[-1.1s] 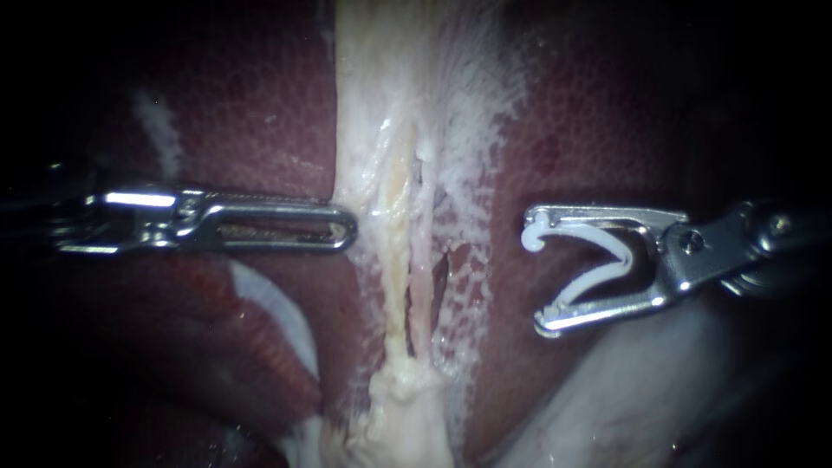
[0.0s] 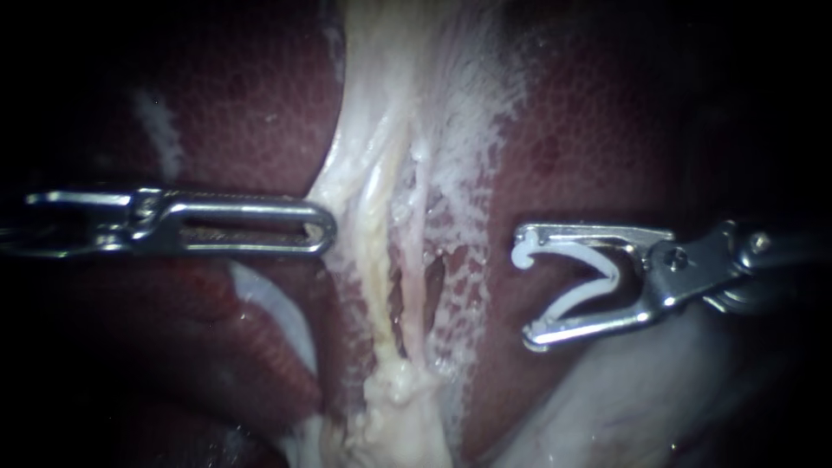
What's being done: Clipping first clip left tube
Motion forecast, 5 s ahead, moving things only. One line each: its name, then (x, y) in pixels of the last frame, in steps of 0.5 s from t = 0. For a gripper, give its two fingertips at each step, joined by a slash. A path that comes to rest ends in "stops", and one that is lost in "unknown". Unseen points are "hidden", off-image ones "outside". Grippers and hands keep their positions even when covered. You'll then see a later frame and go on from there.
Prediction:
white surgical clip: (567, 277) (534, 299) (483, 327) (450, 334) (434, 327) (425, 335) (408, 346) (389, 352) (373, 356) (367, 359) (368, 365)
pale gallbladder neck with duct: (378, 152) (373, 151) (373, 151) (373, 152) (372, 152) (368, 151) (365, 150) stops
left gripper: (334, 227)/(329, 233) (325, 214)/(320, 221) (325, 214)/(320, 220) (325, 216)/(320, 222) (323, 217)/(318, 223) (315, 215)/(310, 221) (311, 210)/(306, 217) (311, 208)/(306, 214) (312, 207)/(307, 213) (311, 204)/(306, 210) (309, 200)/(304, 206)
right gripper: (517, 231)/(526, 342) (486, 256)/(493, 360) (439, 291)/(445, 384) (410, 302)/(415, 386) (394, 293)/(399, 378) (385, 303)/(391, 386) (367, 318)/(374, 397) (349, 325)/(356, 404) (336, 328)/(341, 407) (332, 331)/(335, 413) (333, 337)/(339, 422)

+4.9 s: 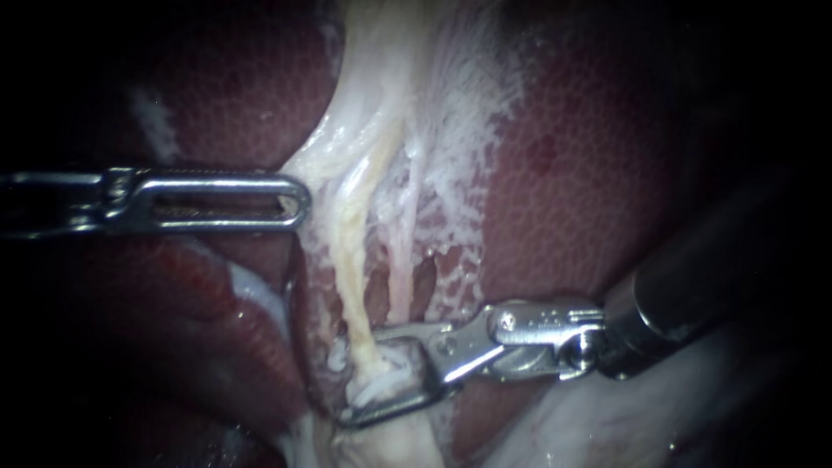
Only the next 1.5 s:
right gripper: (334, 337)/(341, 423) (329, 337)/(334, 419) (326, 331)/(330, 413) (322, 331)/(326, 411)

